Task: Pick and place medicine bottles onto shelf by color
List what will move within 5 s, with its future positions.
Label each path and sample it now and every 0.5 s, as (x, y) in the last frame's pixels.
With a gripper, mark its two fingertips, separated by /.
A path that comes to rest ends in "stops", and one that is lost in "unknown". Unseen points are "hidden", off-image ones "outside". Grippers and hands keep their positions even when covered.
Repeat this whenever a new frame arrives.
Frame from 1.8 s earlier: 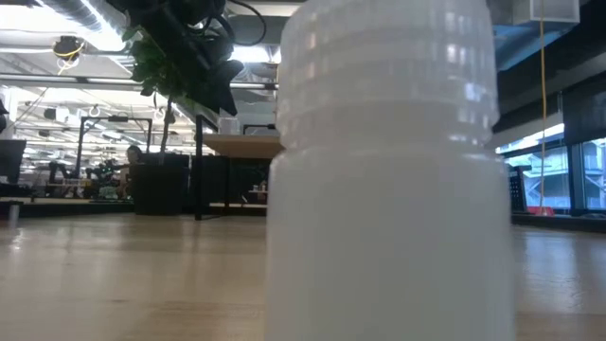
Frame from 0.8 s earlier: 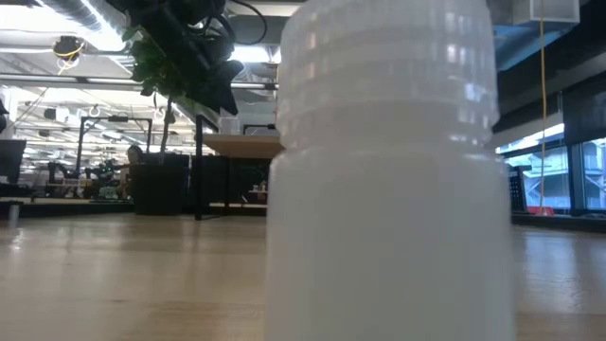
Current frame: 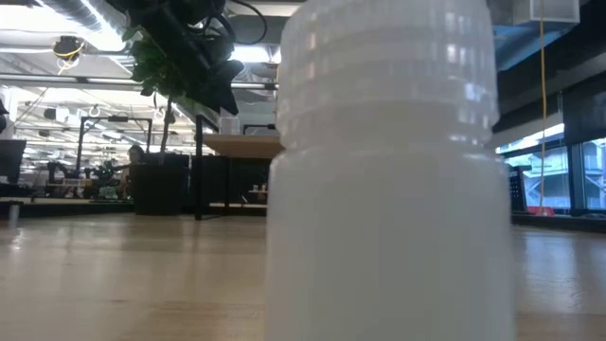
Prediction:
robot's left gripper: (228, 114)/(237, 114) (228, 114)/(237, 114) (228, 114)/(237, 114) (227, 114)/(237, 114) (225, 109)/(237, 110) (225, 87)/(237, 85) (222, 85)/(228, 83) (224, 112)/(229, 113) (228, 123)/(233, 124) (229, 123)/(234, 123) (239, 104)/(243, 102)

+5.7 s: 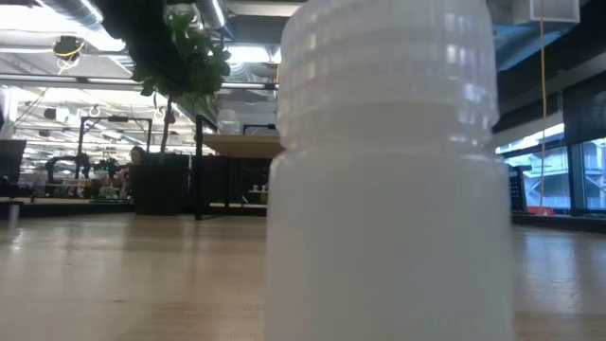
robot's left gripper: (189, 87)/(187, 78) (175, 70)/(172, 59) (177, 67)/(174, 56) (181, 66)/(179, 57) stops
robot's right gripper: (370, 35)/(375, 40) (363, 21)/(366, 31) (382, 43)/(388, 57) (458, 82)/(474, 85) (497, 122)/(518, 115) (489, 161)/(510, 156) (484, 180)/(507, 178) (485, 188)/(508, 187) (487, 194)/(510, 192) (489, 202)/(512, 198) (487, 205)/(505, 202)

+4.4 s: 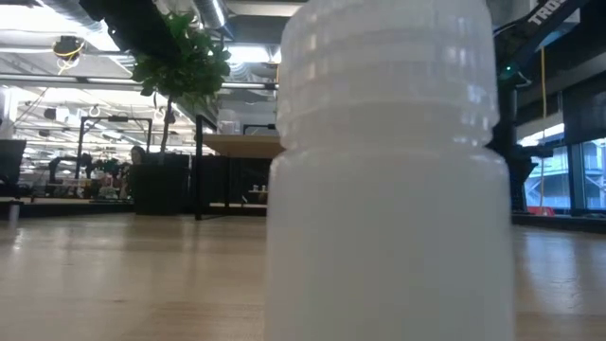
small white medicine bottle: hidden hidden hidden (502, 203) (512, 202) (519, 201) hidden hidden hidden hidden hidden
robot's right gripper: (488, 201)/(511, 197) (486, 205)/(506, 201) (490, 204)/(504, 201) (499, 204)/(511, 201) (507, 197)/(519, 195) (500, 195)/(512, 195) (423, 123)/(430, 132) (358, 111)/(360, 120) (313, 155)/(313, 161) (307, 186)/(307, 189) (308, 201)/(307, 203)

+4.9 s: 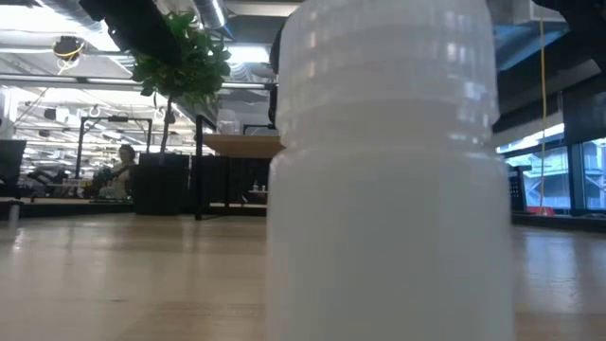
robot's left gripper: (183, 66)/(181, 57) (183, 66)/(181, 57) (183, 66)/(181, 57) (183, 66)/(181, 57) (183, 66)/(181, 57) (183, 66)/(181, 57) (207, 54)/(205, 44) (259, 90)/(261, 84) (285, 156)/(288, 158) (293, 156)/(298, 157) (296, 154)/(301, 155)
robot's right gripper: (308, 201)/(307, 203) (310, 203)/(309, 205) (312, 204)/(310, 207) (317, 193)/(316, 198) (325, 158)/(325, 163) (355, 115)/(351, 118) (376, 53)/(376, 66) (385, 46)/(381, 61) stops

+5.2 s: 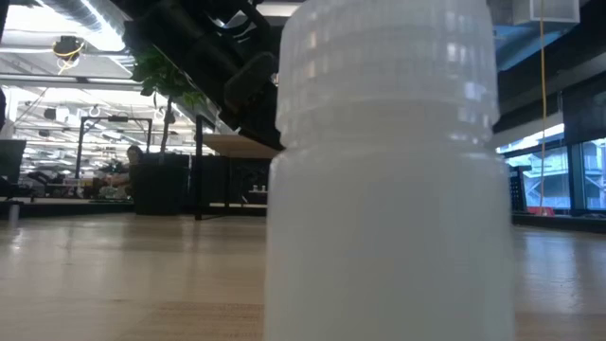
robot's left gripper: (299, 154)/(305, 153) (298, 159)/(310, 157) (304, 177)/(318, 179) (309, 185)/(325, 187) (311, 186)/(324, 187) (311, 187)/(323, 188) (311, 187)/(322, 188) (306, 191)/(317, 193) (307, 191)/(316, 193) (308, 191)/(314, 192) (311, 171)/(317, 170)

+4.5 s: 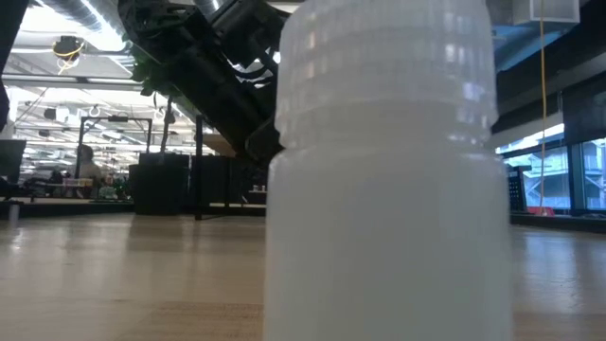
robot's left gripper: (308, 191)/(314, 192) (311, 171)/(317, 170) (303, 95)/(309, 88) (284, 61)/(291, 56) (276, 82)/(283, 79) (276, 95)/(283, 92) (279, 110)/(286, 109) (277, 111)/(285, 110) (282, 115)/(289, 113) stops
robot's right gripper: (383, 43)/(379, 60) (383, 43)/(379, 60) (383, 43)/(379, 60) (373, 35)/(370, 51) (368, 50)/(377, 55) stops

